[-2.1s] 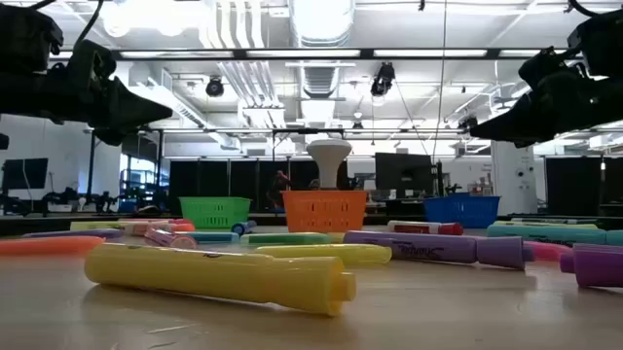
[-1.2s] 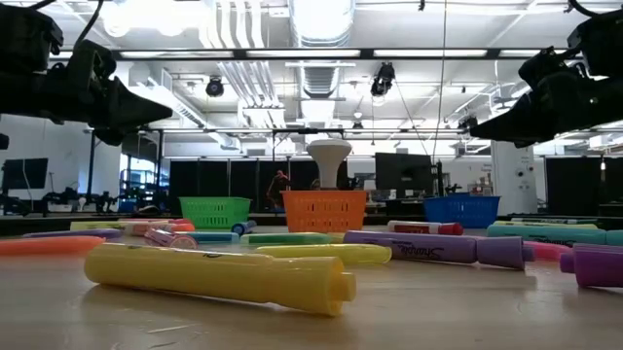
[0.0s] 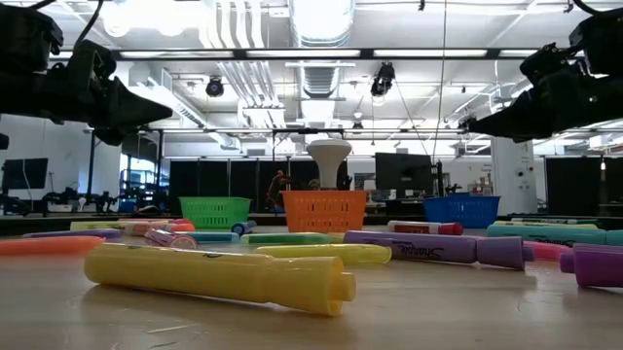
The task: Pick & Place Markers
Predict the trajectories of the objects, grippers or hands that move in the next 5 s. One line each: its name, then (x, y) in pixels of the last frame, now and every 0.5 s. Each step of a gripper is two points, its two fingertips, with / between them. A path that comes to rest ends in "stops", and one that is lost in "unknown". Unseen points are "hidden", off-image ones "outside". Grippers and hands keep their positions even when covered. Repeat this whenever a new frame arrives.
yellow highlighter: (545, 227) (545, 227) (545, 227) (545, 227) (545, 227) (545, 227) (545, 227) (543, 228) (529, 222) (504, 187) (460, 155)
robot's right gripper: (469, 129)/(469, 129) (467, 75)/(467, 75) (462, 32)/(462, 32) (409, 74)/(409, 74) (400, 118)/(401, 120) (477, 130)/(492, 139) (511, 181)/(530, 187) (525, 224)/(547, 223) (526, 239)/(531, 238) (491, 188)/(495, 190) (432, 148)/(437, 150)

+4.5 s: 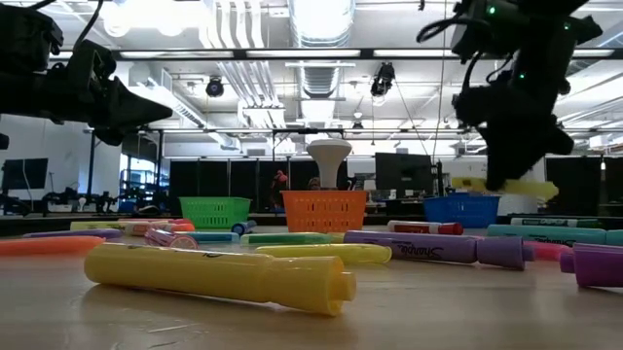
yellow highlighter: (504, 187) (460, 155) (430, 138) (450, 180) hidden hidden hidden hidden hidden hidden hidden
robot's left gripper: (167, 127)/(167, 127) (167, 127)/(167, 127) (167, 127)/(167, 127) (167, 127)/(167, 127) (167, 127)/(167, 127) (167, 127)/(167, 127) (171, 111)/(171, 111) (171, 112)/(171, 112) (172, 127)/(172, 127) (186, 143)/(186, 143) (196, 167)/(198, 164)
robot's right gripper: (491, 188)/(495, 190) (432, 148)/(437, 150) (422, 141)/(427, 142) (448, 186)/(453, 186) (459, 208)/(466, 208) (450, 185)/(455, 185) (413, 145)/(414, 147) (409, 130)/(410, 132) stops

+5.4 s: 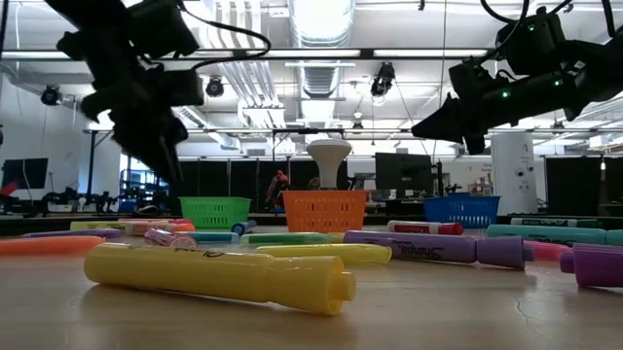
white marker with orange cap: (160, 229) (160, 229) (158, 229) (232, 172) (300, 145) (328, 179) hidden hidden hidden hidden hidden
robot's left gripper: (173, 185)/(167, 184) (172, 221)/(162, 224) (167, 235)/(160, 239) (263, 139)/(266, 136) (312, 143)/(316, 138) (333, 178)/(338, 174) (327, 184)/(336, 177) (284, 145)/(288, 140) (216, 155)/(216, 153) (214, 199)/(214, 196) (194, 234)/(192, 235)
robot's right gripper: (411, 133)/(411, 134) (411, 133)/(411, 134) (411, 134)/(412, 135) (412, 134)/(412, 136) (412, 135)/(413, 136) (412, 135)/(413, 136) (413, 137)/(414, 138) (414, 139)/(415, 141) (411, 119)/(411, 120) stops

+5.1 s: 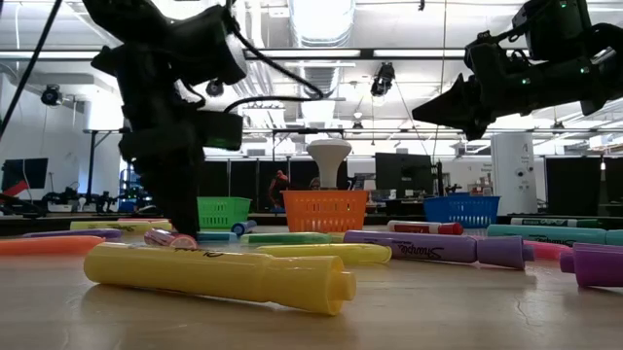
slim blue highlighter: (199, 237) (182, 219) (202, 167) (215, 194) hidden hidden hidden hidden hidden hidden hidden
robot's left gripper: (187, 237)/(185, 239) (190, 203)/(190, 203) (208, 165)/(210, 165) (207, 199)/(210, 199) (207, 190)/(214, 189) (226, 144)/(226, 144) (224, 134)/(224, 134) (209, 140)/(209, 140) (207, 146)/(207, 146) (205, 153)/(205, 153) (204, 155)/(204, 155)
robot's right gripper: (411, 116)/(411, 117) (411, 117)/(411, 118) (411, 117)/(411, 118) (411, 117)/(411, 118) (411, 117)/(411, 118) (411, 117)/(411, 118) (411, 118)/(412, 119) (412, 115)/(412, 115) (429, 128)/(429, 128) (456, 146)/(457, 147) (460, 152)/(464, 156)

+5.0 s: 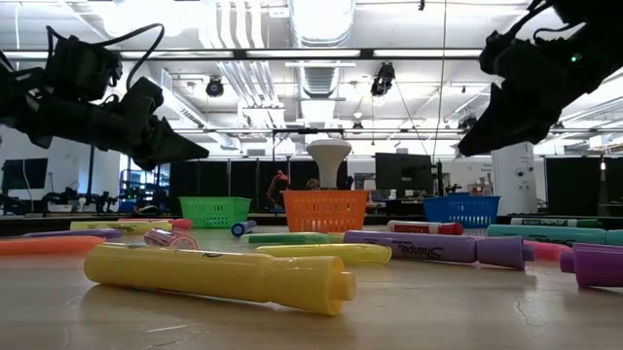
teal Sharpie highlighter: (561, 237) (561, 237) (561, 237) (561, 237) (564, 237) (527, 210) (491, 182) (465, 165) (467, 168) (460, 163) (453, 162)
robot's right gripper: (460, 152)/(464, 156) (450, 171)/(458, 176) (496, 208)/(504, 212) (514, 229)/(521, 231) (515, 248)/(522, 248) (512, 240)/(515, 240) (460, 193)/(463, 196) (425, 166)/(429, 168) (436, 172)/(441, 174) (427, 164)/(432, 166) (428, 164)/(433, 165)

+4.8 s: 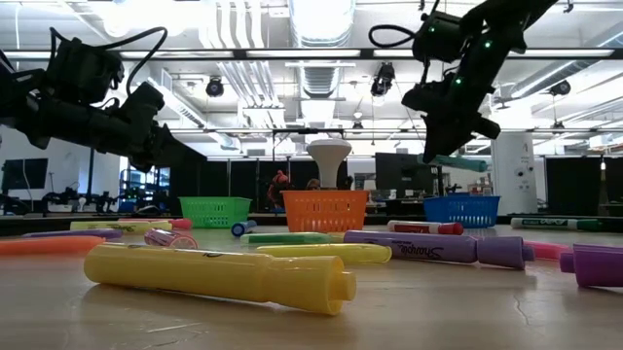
teal Sharpie highlighter: (453, 161) (453, 162) (450, 166) (448, 179) hidden hidden hidden hidden hidden hidden hidden
robot's left gripper: (203, 161)/(203, 161) (203, 161)/(203, 161) (203, 160)/(203, 160) (204, 160)/(204, 160) (204, 160)/(204, 160) (204, 160)/(204, 160) (205, 165)/(205, 165) (213, 160)/(214, 155) (220, 150)/(220, 144) (225, 135)/(225, 132) (221, 147)/(221, 146)
robot's right gripper: (426, 163)/(432, 164) (429, 164)/(434, 165) (427, 162)/(432, 164) (433, 175)/(439, 175) (439, 201)/(444, 200) (442, 204)/(453, 202) (425, 178)/(426, 178) (411, 137)/(411, 137) (401, 124)/(401, 124) (406, 122)/(406, 122) (409, 128)/(409, 128)

